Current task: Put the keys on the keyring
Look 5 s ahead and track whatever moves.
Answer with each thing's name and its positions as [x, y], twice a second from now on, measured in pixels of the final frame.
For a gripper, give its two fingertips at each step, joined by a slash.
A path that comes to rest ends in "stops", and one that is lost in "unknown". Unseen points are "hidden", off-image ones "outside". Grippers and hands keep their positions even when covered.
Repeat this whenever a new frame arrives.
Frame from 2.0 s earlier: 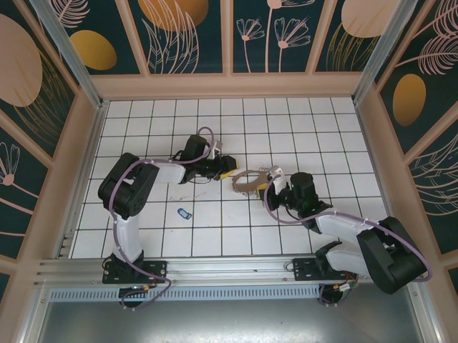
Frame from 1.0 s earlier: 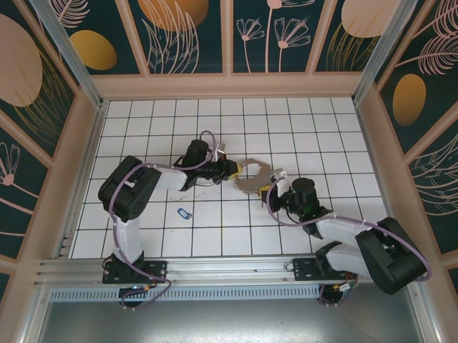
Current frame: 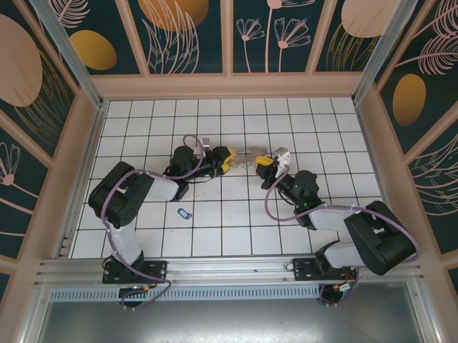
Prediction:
metal keyring plate with small rings: [247, 157] [250, 172] [245, 184] [242, 187] [239, 189] [238, 190] [238, 190] [239, 188] [240, 187] [237, 187] [237, 188]
key with red tag: hidden hidden [253, 190] [251, 192] [249, 193] [248, 192] [249, 192] [248, 187] [245, 183] [244, 187] [243, 187]
robot's left gripper: [234, 159]/[235, 153] [213, 162]/[220, 158] [226, 160]/[229, 166] [240, 181]/[240, 189] [243, 178]/[243, 186] [243, 181]/[243, 188] [243, 185]/[243, 186] [240, 176]/[240, 177] stops
robot's right gripper: [257, 158]/[257, 158] [256, 166]/[256, 166] [250, 178]/[250, 178] [248, 185]/[248, 184] [248, 186]/[248, 186] [247, 185]/[247, 185] [247, 184]/[247, 184] [251, 187]/[253, 180] [250, 181]/[253, 173] [244, 185]/[245, 177] [239, 197]/[240, 190]

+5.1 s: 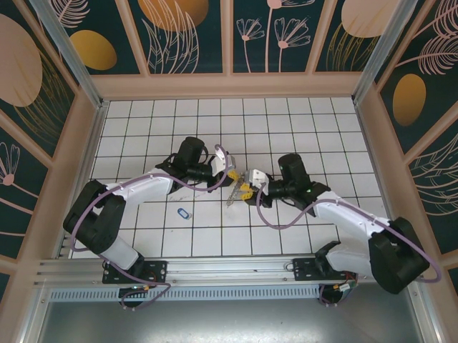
robot's right gripper: [240, 196]/[241, 190] [251, 177]/[253, 172] [245, 177]/[246, 171] [244, 182]/[245, 175] [244, 184]/[245, 176] [244, 185]/[245, 176] [244, 181]/[244, 177] stops

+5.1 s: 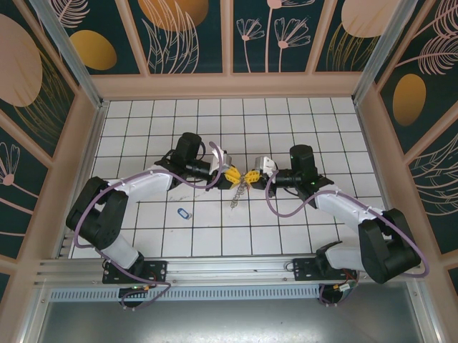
metal keyring plate with small rings: [239, 191] [239, 191] [237, 190] [238, 189] [238, 179] [227, 157] [221, 151] [220, 152] stops
key with red tag: [248, 186] [248, 186] [247, 187] [247, 186] [241, 173] hidden hidden hidden hidden hidden hidden
robot's left gripper: [240, 177]/[239, 182] [241, 177]/[240, 181] [241, 178]/[241, 178] [240, 177]/[240, 177] [236, 168]/[236, 168] [220, 147]/[221, 147] [215, 140]/[215, 140] stops
robot's right gripper: [245, 179]/[245, 179] [245, 178]/[245, 178] [245, 178]/[245, 178] [245, 179]/[246, 174] [245, 181]/[247, 176] [212, 213]/[212, 209] [189, 215]/[189, 209] stops

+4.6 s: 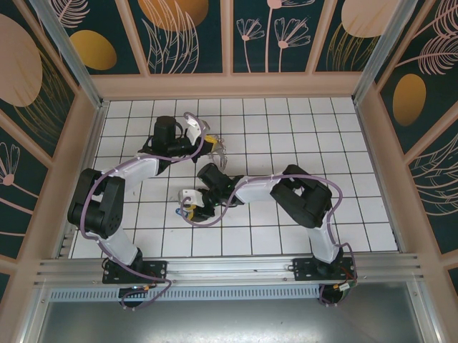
metal keyring plate with small rings: [217, 153] [217, 154] [218, 155] [219, 157] [220, 163] [223, 172] [226, 182] [231, 189] stops
key with red tag: hidden hidden hidden hidden hidden [228, 167] [229, 175] [234, 181] stops
key with blue tag: [182, 213] [182, 213] [185, 214] [210, 209] [245, 196] [269, 182] [267, 190] [265, 182] stops
robot's left gripper: [215, 142]/[216, 142] [215, 142]/[216, 142] [215, 143]/[215, 143] [216, 144]/[216, 145] [217, 151]/[217, 151] [220, 160]/[220, 161] [224, 172]/[224, 172] [229, 176]/[229, 177] stops
robot's right gripper: [189, 218]/[188, 210] [190, 217]/[189, 211] [190, 216]/[190, 215] [212, 214]/[212, 213] [258, 182]/[258, 182] [272, 179]/[272, 179] [271, 187]/[271, 187] [268, 181]/[271, 181] [269, 177]/[273, 178] stops

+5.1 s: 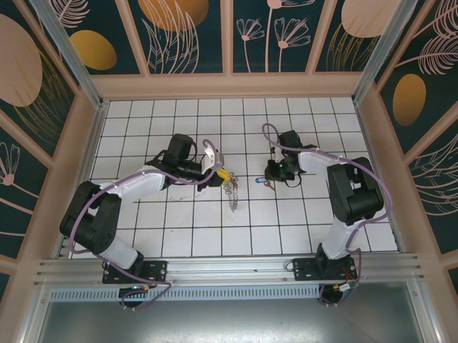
key with red tag: [232, 183] [231, 183] [231, 183] [231, 183] [231, 184] [231, 184] [231, 184] [234, 185] [240, 189] [246, 192] [247, 193]
key with blue tag: [265, 182] [265, 182] [265, 182] [265, 182] [265, 182] [265, 182] [266, 182] [263, 183] [257, 186] [250, 189] [247, 190]
robot's left gripper: [229, 179]/[229, 179] [229, 179]/[229, 179] [229, 179]/[229, 179] [229, 179]/[229, 180] [229, 179]/[229, 180] [229, 179]/[229, 179] [229, 179]/[230, 179] [231, 180]/[231, 180] [238, 187]/[238, 187] stops
robot's right gripper: [267, 177]/[270, 178] [267, 178]/[269, 178] [267, 178]/[269, 178] [267, 178]/[269, 178] [267, 178]/[269, 178] [267, 179]/[269, 179] [268, 178]/[269, 178] [270, 169]/[270, 169] [265, 173]/[266, 172] [252, 184]/[252, 184] [249, 187]/[249, 187]

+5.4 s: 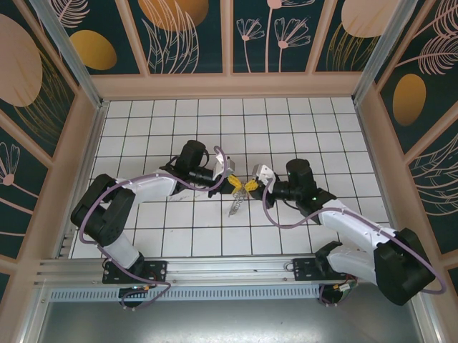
key with blue tag: [245, 191] [248, 195] [254, 185] [250, 186] [247, 186] [243, 187] [245, 184] [248, 182] [248, 183] [254, 182] [264, 178]
robot's right gripper: [245, 188]/[245, 187] [249, 191]/[249, 191] [255, 181]/[255, 181] [249, 184]/[249, 184] [246, 183]/[246, 183] [242, 182]/[242, 181] [244, 178]/[244, 178] [247, 175]/[247, 174] [249, 176]/[249, 176] [258, 176]/[258, 175] [272, 177]/[272, 177]

